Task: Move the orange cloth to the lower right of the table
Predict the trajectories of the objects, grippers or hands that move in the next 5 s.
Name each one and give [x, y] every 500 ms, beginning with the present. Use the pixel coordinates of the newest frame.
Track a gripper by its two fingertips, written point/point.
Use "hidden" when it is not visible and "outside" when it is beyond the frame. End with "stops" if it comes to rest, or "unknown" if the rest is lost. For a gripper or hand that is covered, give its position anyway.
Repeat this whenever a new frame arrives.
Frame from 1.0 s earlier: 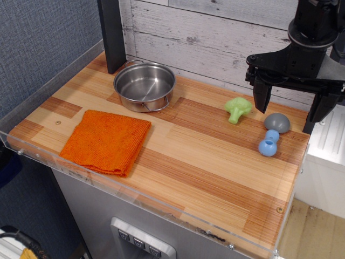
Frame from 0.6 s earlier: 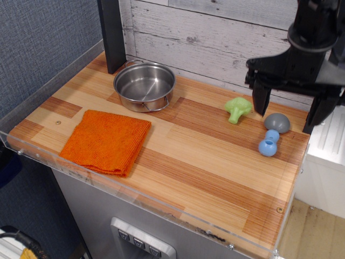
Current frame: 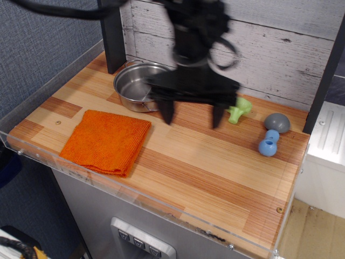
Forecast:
orange cloth: [106, 142] [106, 142] [106, 142] [106, 142] [106, 142] [106, 141] [155, 139] [194, 150] [211, 173] [223, 189] [217, 190]
black gripper: [168, 124]/[216, 128] [130, 122]/[174, 123] [103, 120]/[145, 119] [90, 135]/[131, 134] [82, 150]/[121, 147] [83, 149]/[122, 146] [133, 143]/[171, 142] [169, 152]/[209, 155] [183, 172]/[225, 179] [195, 187]/[239, 198] [187, 187]/[232, 195]

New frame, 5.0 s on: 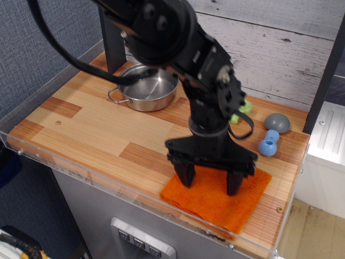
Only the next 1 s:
black gripper: [187, 187]/[232, 195] [188, 151]/[237, 158] [188, 128]/[239, 133]

